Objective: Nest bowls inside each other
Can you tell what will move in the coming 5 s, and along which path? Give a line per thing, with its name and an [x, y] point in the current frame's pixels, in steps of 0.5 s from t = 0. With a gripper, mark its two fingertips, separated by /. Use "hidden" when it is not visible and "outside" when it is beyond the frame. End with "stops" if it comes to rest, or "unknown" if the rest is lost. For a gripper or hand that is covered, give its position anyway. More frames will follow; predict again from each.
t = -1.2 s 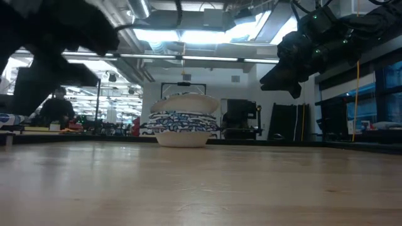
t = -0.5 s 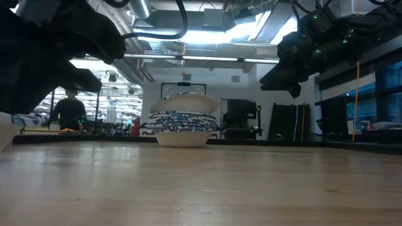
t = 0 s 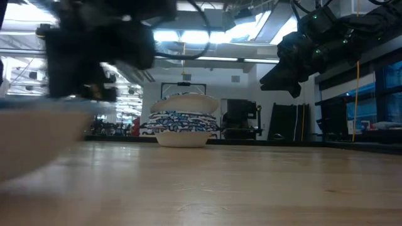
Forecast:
blue patterned paper bowl: [22, 139] [192, 41] [190, 71] [189, 100] [185, 112] [183, 117] stops
blue patterned paper bowl: [185, 109] [185, 109] [184, 114] [183, 119] stops
robot's left gripper: [49, 105]/[49, 105] [178, 59]/[178, 59] [180, 67]/[180, 67] [166, 93]/[166, 93] [160, 106]/[161, 106] [152, 110]/[160, 104] [158, 51]/[163, 46] [136, 50]/[140, 45] [125, 80]/[129, 76] [121, 90]/[124, 84] [109, 115]/[115, 107]
robot's right gripper: [262, 87]/[262, 92] [262, 87]/[262, 93] [262, 87]/[262, 93] [262, 87]/[262, 93] [262, 87]/[262, 93] [262, 87]/[263, 93] [268, 64]/[268, 69] [290, 67]/[289, 72] [300, 80]/[298, 85] [301, 91]/[300, 96] [306, 110]/[306, 115]

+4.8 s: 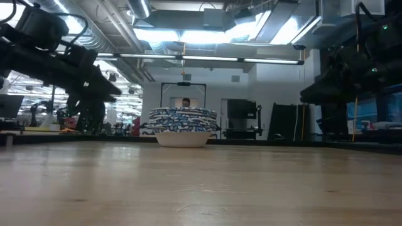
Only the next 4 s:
robot's left gripper: [117, 100]/[121, 93] [108, 118]/[114, 110] stops
robot's right gripper: [303, 100]/[303, 106] [306, 110]/[306, 116] [307, 118]/[308, 124] stops

